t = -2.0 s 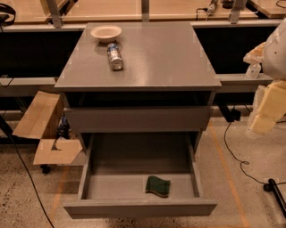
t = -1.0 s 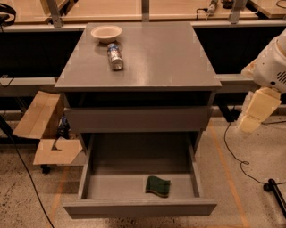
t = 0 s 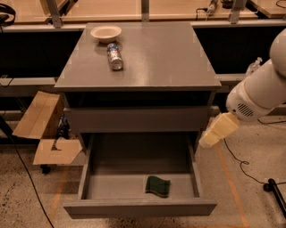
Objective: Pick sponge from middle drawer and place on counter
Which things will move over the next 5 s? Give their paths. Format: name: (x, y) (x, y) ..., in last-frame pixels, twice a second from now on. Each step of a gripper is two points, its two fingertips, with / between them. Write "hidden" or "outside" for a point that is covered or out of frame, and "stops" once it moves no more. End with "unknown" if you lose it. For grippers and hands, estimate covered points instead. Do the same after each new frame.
robot gripper: (202, 144)/(210, 120) (188, 153)/(198, 130) (181, 161)/(188, 142) (181, 162)/(186, 144) (178, 162)/(182, 148) (174, 165)/(178, 151) (168, 170)/(171, 157) (164, 176)/(166, 164) (159, 183)/(161, 170) (155, 184)/(157, 170) (147, 187)/(152, 173)

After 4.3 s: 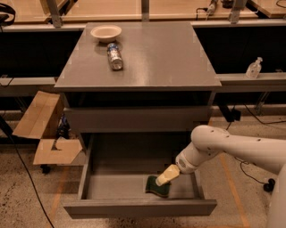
green and yellow sponge: (158, 186) (158, 186) (158, 186) (158, 186) (158, 186) (158, 186) (158, 186) (159, 187) (158, 185) (158, 180) (163, 174)
robot gripper: (157, 183)/(159, 170) (150, 186)/(154, 172) (144, 187)/(150, 173) (140, 187)/(149, 172) (139, 186)/(148, 170) (141, 186)/(149, 172) (146, 186)/(151, 178) (147, 186)/(152, 179) (150, 182)/(154, 178) (154, 176)/(157, 174) (159, 170)/(162, 168)

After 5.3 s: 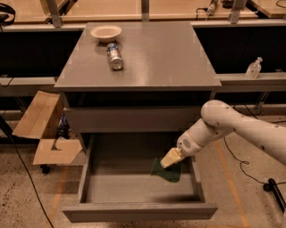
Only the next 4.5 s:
green and yellow sponge: (167, 170) (180, 150) (197, 116) (204, 91) (204, 88) (206, 68) (204, 44) (196, 44) (189, 44) (177, 56)
robot gripper: (163, 166)/(165, 164) (175, 144)/(178, 143) (190, 111)/(193, 110) (198, 85)/(201, 84) (198, 81)/(201, 81) (201, 61)/(204, 62) (201, 37)/(205, 38) (193, 37)/(199, 40) (186, 37)/(193, 41) (171, 42)/(202, 50)

